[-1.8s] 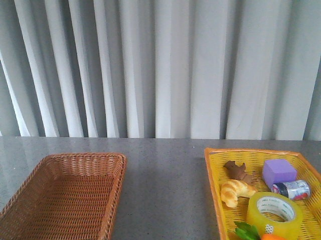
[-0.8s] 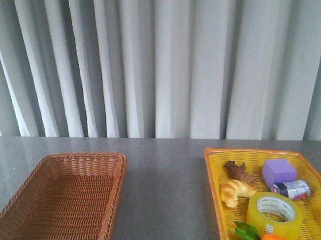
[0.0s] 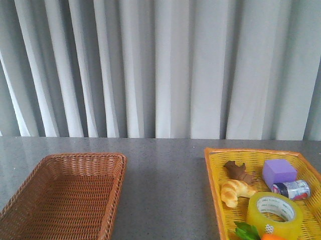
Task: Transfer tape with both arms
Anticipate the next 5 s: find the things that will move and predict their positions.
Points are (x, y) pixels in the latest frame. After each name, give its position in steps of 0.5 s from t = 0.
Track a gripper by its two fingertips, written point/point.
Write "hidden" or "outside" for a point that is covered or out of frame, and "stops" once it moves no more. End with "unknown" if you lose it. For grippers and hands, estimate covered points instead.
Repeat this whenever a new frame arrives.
yellow tape roll: (274, 216) (274, 216) (274, 216) (274, 216) (274, 216) (274, 216) (274, 216) (274, 216) (276, 204) (218, 183) (181, 178)
robot's right gripper: outside outside outside outside (320, 214)/outside (289, 204)/(313, 205) (282, 212)/(304, 212) (285, 218)/(297, 218) (291, 203)/(300, 202) (258, 156)/(266, 156) (177, 185)/(184, 181)

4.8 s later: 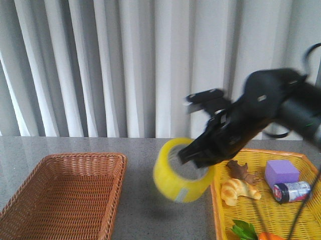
yellow tape roll: (184, 170) (177, 190) (171, 211) (170, 215) (170, 215) (169, 215) (169, 215) (169, 215) (149, 198) (113, 168) (80, 175)
robot's left gripper: outside outside outside outside (37, 204)/(63, 216) (132, 196)/(152, 208) (151, 192)/(165, 201) (156, 204)/(163, 208) (153, 195)/(160, 199) (116, 147)/(123, 151) (62, 163)/(70, 165)
robot's right gripper: (197, 164)/(204, 161) (175, 199)/(181, 195) (174, 201)/(186, 193) (212, 170)/(230, 163) (298, 237)/outside outside outside stops

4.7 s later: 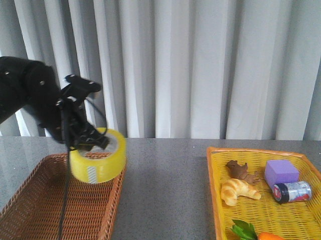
yellow tape roll: (98, 155) (68, 188) (65, 206) stops
robot's left gripper: (83, 145)/(91, 148) (52, 180)/(60, 183) (49, 197)/(61, 200) (32, 163)/(52, 168) outside/(2, 182) outside outside outside outside outside outside

